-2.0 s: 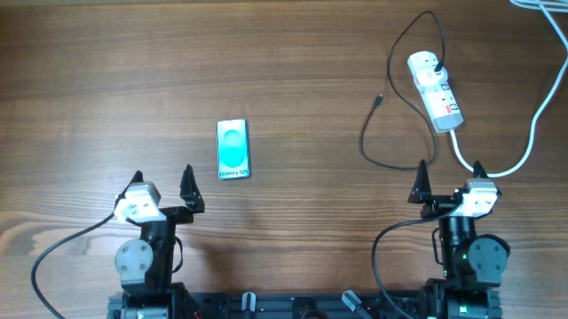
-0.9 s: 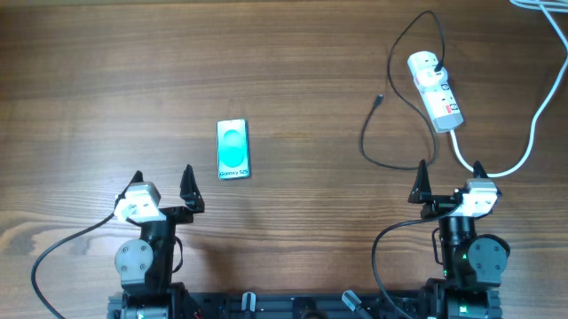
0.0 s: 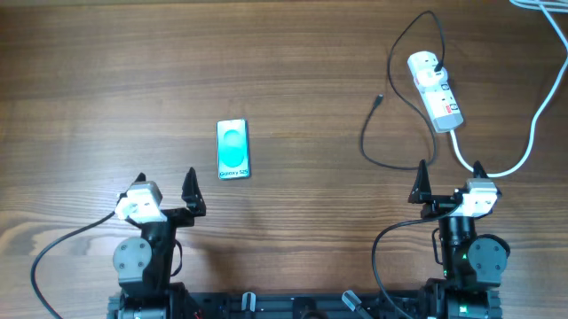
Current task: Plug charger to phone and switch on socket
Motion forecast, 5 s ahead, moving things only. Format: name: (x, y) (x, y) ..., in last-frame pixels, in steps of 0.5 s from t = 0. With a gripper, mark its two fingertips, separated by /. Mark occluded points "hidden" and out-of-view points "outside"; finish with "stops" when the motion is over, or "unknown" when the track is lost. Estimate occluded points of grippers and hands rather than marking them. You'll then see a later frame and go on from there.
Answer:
robot's left gripper: (144, 176)/(189, 170) (133, 160)/(182, 154) (125, 114)/(176, 105) (172, 119)/(222, 118) (196, 130)/(240, 128) (208, 148)/(248, 143) (209, 148)/(249, 143) (211, 154)/(250, 149) (218, 154)/(254, 152) (218, 154)/(253, 149) (223, 151)/(248, 147)

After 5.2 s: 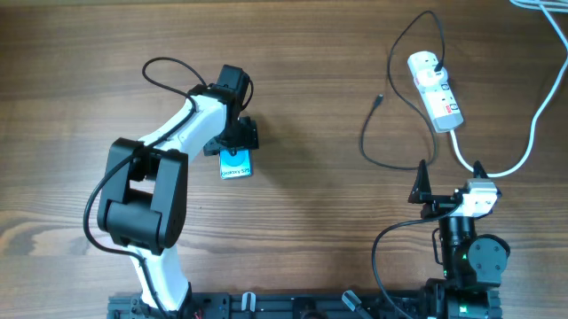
phone with turquoise screen: (233, 148) (234, 149) (235, 150) (237, 153) (238, 148) (250, 150) (275, 146) (294, 141) (301, 139) (296, 131) (286, 118)
robot's left gripper: (221, 151)/(251, 147) (225, 152)/(247, 149) (225, 152)/(247, 149) (227, 156)/(249, 153) (228, 150)/(250, 147) (239, 152)/(261, 147) (271, 153)/(290, 141) (291, 148)/(304, 132) (294, 148)/(307, 130) (291, 137)/(300, 118) (281, 127)/(289, 108)

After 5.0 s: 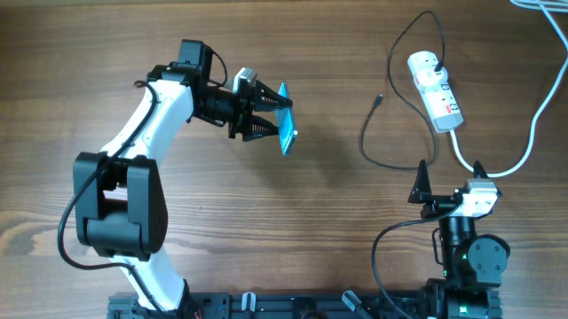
phone with turquoise screen: (286, 118) (283, 114) (282, 109) (292, 107) (302, 108) (308, 104) (320, 107) (333, 113) (341, 118) stops
robot's left gripper: (281, 127)/(289, 108) (282, 125)/(290, 106) (274, 115)/(285, 96) (288, 120)/(300, 101) (297, 117)/(308, 98) (303, 113)/(316, 95) (317, 119)/(331, 100) (331, 128)/(345, 109) (335, 130)/(349, 112) stops
robot's right gripper: (423, 161)/(474, 162) (423, 161)/(474, 162) (414, 160)/(432, 166) (398, 165)/(413, 170) (355, 163)/(379, 153) (322, 132)/(344, 123) (321, 126)/(343, 122) (325, 126)/(342, 123) (328, 126)/(340, 124) (331, 127)/(338, 126) (334, 127)/(337, 127)

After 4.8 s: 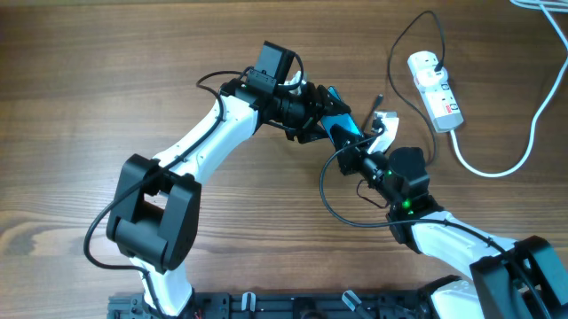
phone with turquoise screen: (342, 120) (339, 119) (336, 123) (321, 136) (311, 137) (302, 132) (294, 128) stops
robot's left gripper: (332, 131)/(348, 114) (332, 130)/(348, 111) (326, 130)/(352, 100) (241, 136)/(262, 101) (204, 129)/(229, 94) (212, 134)/(237, 101) (254, 145)/(273, 118) (274, 137)/(286, 117) (279, 134)/(288, 121) (286, 122)/(286, 121) (285, 124)/(286, 124)
robot's right gripper: (333, 128)/(337, 127) (336, 125)/(338, 125) (334, 125)/(334, 125) (325, 139)/(325, 140) (315, 138)/(314, 139) (299, 135)/(298, 136) (296, 129)/(295, 131) (294, 131)/(293, 132) (294, 131)/(293, 132) (295, 129)/(294, 131) (294, 131)/(292, 141)

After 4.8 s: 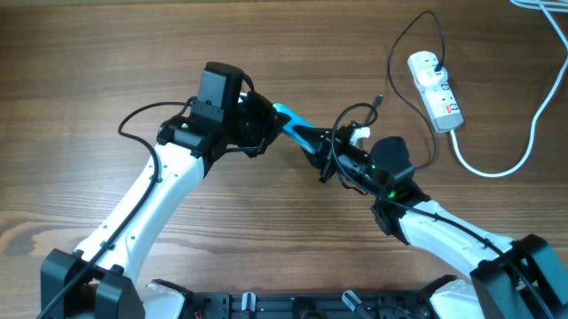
phone with turquoise screen: (295, 127) (286, 132) (278, 136) (277, 139) (281, 142) (285, 144) (287, 144) (287, 144) (287, 144) (287, 144) (286, 136)
black charger cable: (406, 102) (406, 102) (406, 102) (406, 103) (406, 105) (405, 107) (404, 110) (402, 113) stops
robot's left gripper: (287, 122)/(287, 121) (259, 123)/(259, 123) (270, 124)/(270, 124) (276, 132)/(276, 132) (285, 136)/(285, 136) stops
robot's right gripper: (295, 129)/(294, 132) (297, 144)/(296, 162) (306, 135)/(325, 153) (352, 93)/(385, 113) (362, 93)/(388, 104) (368, 108)/(369, 108) (354, 142)/(360, 144) (344, 128)/(369, 134) (349, 137)/(369, 141) (359, 140)/(370, 142) (361, 133)/(361, 133)

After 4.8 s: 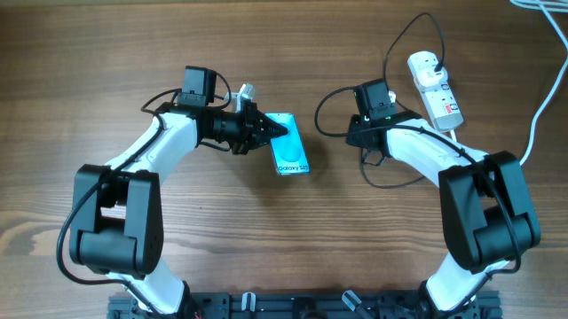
phone with turquoise screen: (287, 144) (285, 125) (284, 105) (294, 105) (285, 99) (285, 97) (285, 97) (280, 94) (281, 91) (282, 89) (283, 86)
black charger cable: (403, 112) (393, 116) (383, 120) (378, 117) (376, 114) (376, 113) (376, 112) (376, 109) stops
robot's left gripper: (285, 134)/(286, 133) (285, 129)/(285, 128) (283, 93)/(283, 93) (293, 93)/(293, 93) (282, 86)/(282, 86) (285, 88)/(286, 87) (283, 86)/(283, 86) (279, 85)/(280, 85) (290, 94)/(291, 94) (280, 79)/(280, 78) (280, 76)/(280, 76)
robot's right gripper: (365, 137)/(365, 137) (345, 148)/(345, 148) (325, 168)/(325, 168) (310, 158)/(310, 157) (310, 151)/(310, 151) (310, 149)/(310, 149) (310, 144)/(310, 144) (305, 138)/(305, 138) (299, 134)/(304, 131) (297, 138)/(307, 133) (301, 140)/(302, 140)

